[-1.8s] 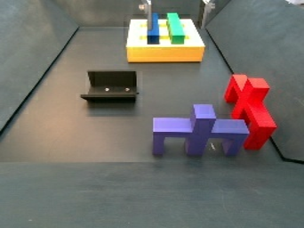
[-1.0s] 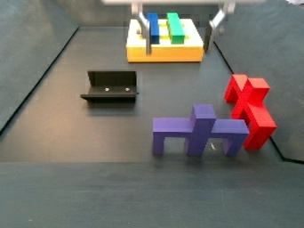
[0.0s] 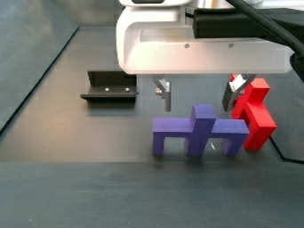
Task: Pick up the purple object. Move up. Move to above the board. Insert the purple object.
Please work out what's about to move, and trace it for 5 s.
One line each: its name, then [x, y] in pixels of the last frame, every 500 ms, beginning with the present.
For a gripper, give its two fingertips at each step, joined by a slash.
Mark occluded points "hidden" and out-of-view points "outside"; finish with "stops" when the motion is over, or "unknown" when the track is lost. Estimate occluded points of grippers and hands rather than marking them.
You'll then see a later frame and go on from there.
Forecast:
purple three-legged block: [200, 131] [200, 131] [200, 131] [200, 131] [197, 130] [194, 131] [195, 131] [192, 130] [209, 67] [222, 17] hidden
gripper: [168, 105]/[222, 106] [168, 117]/[218, 118] [167, 116]/[218, 118] [168, 117]/[218, 118] [181, 116]/[204, 117] [180, 117]/[203, 117] [182, 118]/[206, 119] [179, 116]/[203, 116] [192, 55]/[224, 56] outside outside

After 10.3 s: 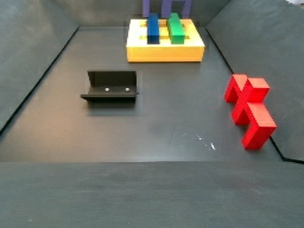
purple three-legged block: [167, 4] [165, 3] [164, 5] [163, 2] [164, 4] [163, 5] [163, 7] [163, 8] [162, 11] stops

